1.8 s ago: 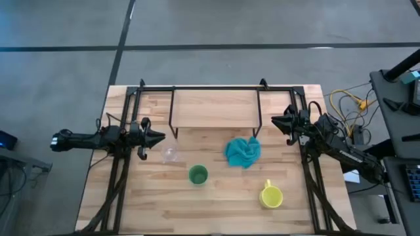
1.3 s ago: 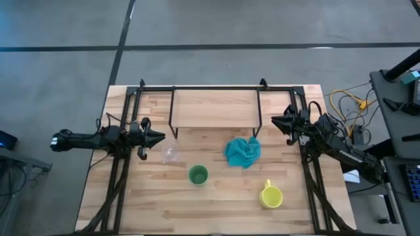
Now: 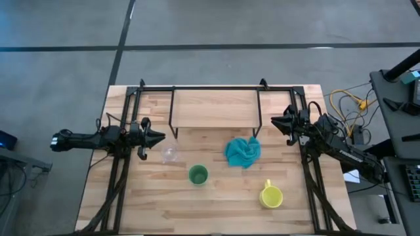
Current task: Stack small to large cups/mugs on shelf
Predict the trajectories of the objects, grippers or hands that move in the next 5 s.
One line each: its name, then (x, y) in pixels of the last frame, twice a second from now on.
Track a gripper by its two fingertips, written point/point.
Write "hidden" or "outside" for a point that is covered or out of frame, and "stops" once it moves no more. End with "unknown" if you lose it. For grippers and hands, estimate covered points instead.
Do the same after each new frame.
robot's left gripper: (166, 137)/(166, 138) (166, 137)/(166, 139) (164, 133)/(164, 135) (164, 132)/(164, 134) (167, 134)/(167, 135) (165, 133)/(165, 135) (168, 143)/(168, 144) (169, 144)/(170, 145) (164, 146)/(164, 147) (163, 145)/(165, 148) (163, 141)/(165, 145)
robot's right gripper: (271, 121)/(271, 118) (270, 121)/(270, 119) (271, 123)/(270, 122) (295, 112)/(294, 110) (268, 113)/(267, 111) (261, 121)/(261, 119) (260, 135)/(259, 133) stops

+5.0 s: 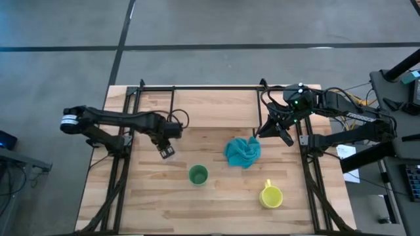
clear plastic cup: (170, 154) (170, 154) (171, 155) (178, 154) (189, 143) (192, 120) (187, 114) (185, 112) (186, 114) stops
robot's left gripper: (163, 141)/(165, 145) (164, 140)/(166, 144) (166, 145)/(166, 145) (171, 144)/(171, 144) (186, 129)/(186, 129) (183, 108)/(183, 108) (177, 100)/(177, 100) (177, 100)/(177, 100) (179, 102)/(179, 102) (182, 102)/(183, 103) (182, 97)/(184, 99)

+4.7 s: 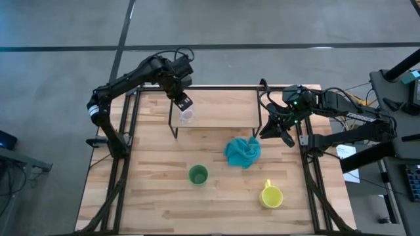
robot's left gripper: (181, 101)/(183, 103) (181, 97)/(183, 99) (176, 106)/(178, 108) (171, 118)/(173, 120) (177, 118)/(178, 120) (177, 113)/(179, 116) (177, 114)/(179, 117) (177, 115)/(179, 118) (181, 115)/(182, 117) (184, 114)/(186, 116) (186, 126)/(187, 128)
robot's right gripper: (260, 138)/(259, 136) (260, 138)/(259, 136) (256, 132)/(256, 129) (234, 121)/(234, 118) (214, 116)/(215, 113) (204, 115)/(205, 113) (200, 113)/(200, 111) (200, 112)/(201, 110) (200, 112)/(201, 110) (201, 114)/(202, 111) (217, 122)/(217, 119)

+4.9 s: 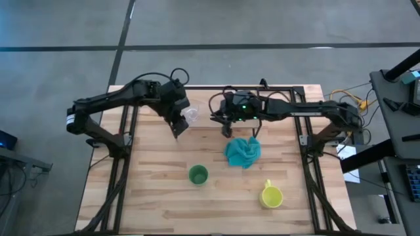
yellow mug: (271, 196) (271, 196) (271, 196) (271, 196) (271, 196) (271, 196) (271, 196) (270, 197) (270, 197) (253, 174) (236, 139)
robot's left gripper: (186, 124)/(187, 126) (184, 137)/(186, 140) (193, 139)/(194, 142) (193, 139)/(194, 142) (193, 140)/(194, 143) (192, 141)/(194, 144) (191, 142)/(192, 145) (188, 140)/(189, 143) stops
robot's right gripper: (210, 119)/(211, 116) (254, 132)/(254, 129) (280, 150)/(279, 148) (281, 167)/(280, 163) (278, 180)/(277, 173) (270, 185)/(271, 179) (273, 192)/(275, 187) (273, 192)/(274, 188) (273, 190)/(273, 189) (259, 179)/(259, 178) (242, 129)/(242, 129)

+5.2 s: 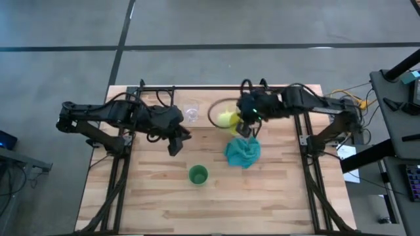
yellow mug: (230, 121) (212, 116) (224, 122) (224, 142) (217, 144) stops
robot's left gripper: (190, 133)/(191, 136) (192, 110)/(193, 113) (193, 109)/(194, 112) (203, 116)/(203, 120) (202, 125)/(202, 128) (202, 128)/(201, 131) (201, 130)/(200, 133) (207, 132)/(206, 136) (206, 131)/(205, 134) stops
robot's right gripper: (237, 116)/(237, 116) (218, 108)/(218, 108) (226, 113)/(226, 113) (223, 131)/(223, 131) (215, 133)/(215, 133) stops

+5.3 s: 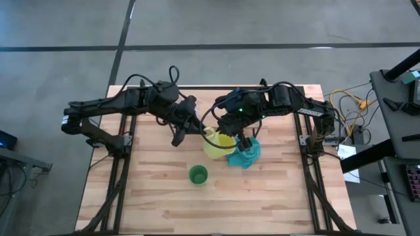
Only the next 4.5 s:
yellow mug: (219, 144) (220, 142) (220, 141) (217, 139) (216, 135) (219, 127) (221, 122) (222, 118) (222, 114) (222, 114)
robot's left gripper: (206, 129)/(206, 130) (207, 129)/(206, 130) (209, 124)/(209, 125) (211, 122)/(211, 123) (211, 120)/(211, 120) (215, 111)/(215, 112) (217, 104)/(217, 105) (216, 101)/(216, 101) (216, 98)/(216, 98) (214, 97)/(215, 97)
robot's right gripper: (217, 134)/(217, 133) (217, 131)/(217, 131) (219, 130)/(219, 130) (219, 129)/(217, 123) (223, 123)/(222, 119) (224, 115)/(223, 112) (226, 108)/(226, 103) (229, 104)/(229, 100) stops

